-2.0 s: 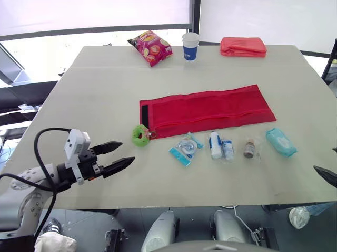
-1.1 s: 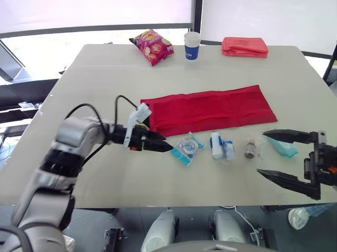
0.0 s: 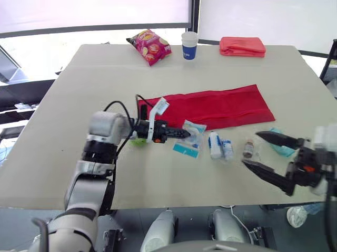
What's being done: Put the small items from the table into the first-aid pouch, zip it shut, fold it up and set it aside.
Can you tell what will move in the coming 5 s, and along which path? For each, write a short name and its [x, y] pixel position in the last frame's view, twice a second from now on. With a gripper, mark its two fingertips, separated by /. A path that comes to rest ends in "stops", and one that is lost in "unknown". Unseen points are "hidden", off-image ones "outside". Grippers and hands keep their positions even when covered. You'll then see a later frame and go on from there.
clear packet with blue edges: [190, 139] [191, 130] [192, 130] [192, 131] [219, 137] [252, 144] [260, 145] [238, 139] stops
left gripper: [190, 133]/[191, 135] [190, 127]/[190, 129] [190, 127]/[191, 129] [190, 129]/[190, 131] [182, 123]/[184, 130] [173, 116]/[177, 128] [168, 112]/[171, 124] [168, 113]/[170, 119] [168, 109]/[172, 120] [169, 110]/[172, 119] [170, 113]/[172, 116]
right gripper: [255, 133]/[241, 161] [205, 135]/[191, 145] [197, 132]/[194, 135] [198, 132]/[197, 133] [225, 138]/[225, 140] [259, 145]/[259, 148] [268, 146]/[269, 150] [246, 141]/[247, 145] stops

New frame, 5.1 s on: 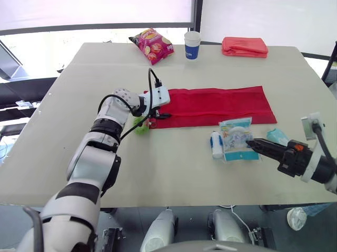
red first-aid pouch: [211, 108] [211, 110] [212, 112] [212, 112] [210, 113] [209, 111] [208, 111] [207, 111] [207, 111] [203, 110] [200, 110]
clear packet with blue edges: [239, 139] [218, 141] [198, 144] [184, 143] [181, 138] [178, 132] [176, 131] [173, 128] [172, 128] [168, 126] [166, 126]
large white bandage roll: [215, 145] [214, 146] [213, 147] [212, 147] [208, 146] [202, 146] [199, 145] stops
left gripper: [171, 114]/[172, 115] [176, 118]/[178, 120] [182, 123]/[183, 125] [186, 127]/[188, 129] [183, 129]/[185, 130] [182, 127]/[183, 129] [181, 126]/[182, 128] [179, 124]/[180, 126] [179, 125]/[180, 127] [175, 123]/[176, 125] [172, 123]/[173, 125]
right gripper: [245, 141]/[246, 145] [225, 141]/[225, 145] [204, 142]/[204, 144] [189, 139]/[188, 141] [187, 132]/[186, 134] [187, 127]/[186, 129] [182, 130]/[181, 132] [175, 129]/[174, 131] [173, 131]/[172, 133] [168, 130]/[167, 132] [175, 127]/[172, 133]

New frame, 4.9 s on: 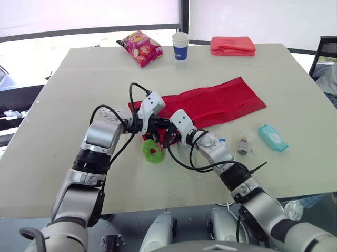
red first-aid pouch: [200, 108] [201, 115] [187, 113] [188, 114] [190, 115] [190, 117] [191, 119] stops
clear packet with blue edges: [165, 125] [166, 128] [142, 117] [142, 116] hidden hidden hidden hidden hidden hidden hidden
large white bandage roll: [197, 147] [200, 148] [203, 149] [205, 149] [206, 149] [208, 149] [208, 151] [207, 151] [205, 149] [197, 135] [190, 130]
left gripper: [172, 122]/[174, 124] [171, 130]/[172, 132] [146, 120]/[147, 122] [164, 108]/[169, 123] [184, 112]/[188, 124] [182, 117]/[185, 122] [184, 120]/[186, 122] [187, 119]/[189, 121] [187, 120]/[189, 122] [192, 122]/[194, 124] [189, 124]/[191, 126]
right gripper: [167, 129]/[166, 131] [206, 119]/[195, 139] [253, 123]/[241, 147] [263, 122]/[252, 148] [265, 121]/[252, 148] [267, 123]/[254, 151] [232, 142]/[215, 156] [215, 140]/[200, 152] [208, 147]/[204, 150] [200, 134]/[196, 136] [190, 127]/[189, 130]

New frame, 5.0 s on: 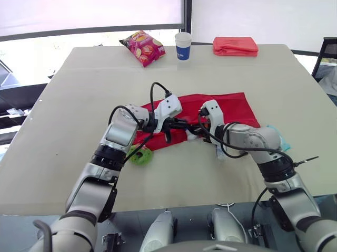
red first-aid pouch: [193, 119] [193, 122] [193, 122] [193, 123] [192, 122] [192, 122] [198, 119] [201, 120] [202, 120] [202, 119] [202, 122]
small white bandage roll: [222, 150] [222, 150] [223, 150] [224, 150] [225, 150] [227, 149] [227, 149] [227, 149] [225, 145] [219, 146] [212, 143]
left gripper: [189, 124]/[191, 126] [188, 125]/[190, 128] [189, 126]/[190, 128] [189, 127]/[191, 129] [187, 127]/[190, 129] [186, 125]/[187, 127] [193, 120]/[194, 122] [195, 121]/[197, 123] [197, 122]/[198, 124] stops
right gripper: [190, 127]/[189, 130] [199, 131]/[193, 136] [196, 134]/[193, 136] [196, 127]/[194, 129] [216, 117]/[205, 133] [298, 131]/[288, 157] [296, 141]/[284, 165] [256, 147]/[239, 159] [231, 147]/[219, 151] [224, 150]/[217, 154] [217, 148]/[212, 152]

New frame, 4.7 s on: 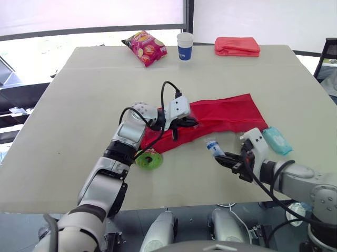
red first-aid pouch: [202, 119] [202, 124] [202, 129] [198, 130] [191, 128] [184, 126] [178, 118] [179, 120] [182, 125] [181, 123] [181, 122]
small white bandage roll: [215, 149] [210, 139] [204, 129] [197, 124] [190, 120] [183, 117] [179, 110] [181, 111] [184, 114] hidden hidden
small brown bottle in plastic wrap: hidden hidden hidden hidden hidden [244, 146] [247, 147] [249, 149] [251, 151] stops
left gripper: [197, 121]/[199, 123] [198, 125]/[199, 127] [198, 129]/[200, 131] [194, 130]/[195, 132] [186, 130]/[188, 132] [179, 129]/[180, 131] [176, 115]/[181, 129] [183, 120]/[187, 130] [192, 129]/[193, 131] [192, 125]/[193, 127] [195, 122]/[196, 124]
right gripper: [222, 154]/[215, 157] [215, 145]/[209, 148] [208, 135]/[204, 139] [214, 131]/[209, 138] [229, 130]/[222, 143] [245, 129]/[234, 148] [273, 126]/[259, 150] [282, 128]/[266, 151] [286, 132]/[270, 152] [302, 156]/[284, 173] [294, 151]/[285, 176]

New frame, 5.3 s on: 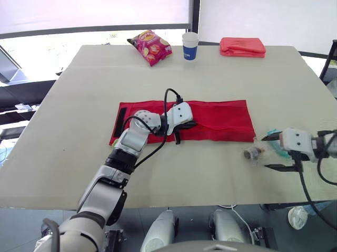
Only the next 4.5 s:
red first-aid pouch: [183, 121] [183, 122] [187, 121] [193, 119] [194, 117] [194, 122] stops
small brown bottle in plastic wrap: [253, 153] [255, 152] [238, 146] [209, 136] [206, 134] [206, 135] [208, 132] [209, 130] stops
left gripper: [196, 122]/[197, 124] [196, 122]/[198, 124] [200, 124]/[201, 126] [205, 125]/[207, 128] [203, 125]/[204, 127] [204, 126]/[206, 128] [206, 124]/[207, 127] [203, 117]/[207, 129] [199, 118]/[203, 130] [197, 126]/[199, 129]
right gripper: [261, 140]/[264, 166] [259, 145]/[257, 159] [238, 142]/[235, 148] [205, 132]/[203, 135] [205, 133]/[201, 137] [209, 134]/[203, 142] [207, 123]/[203, 136] [208, 118]/[203, 133] [212, 125]/[205, 135] [214, 134]/[209, 138]

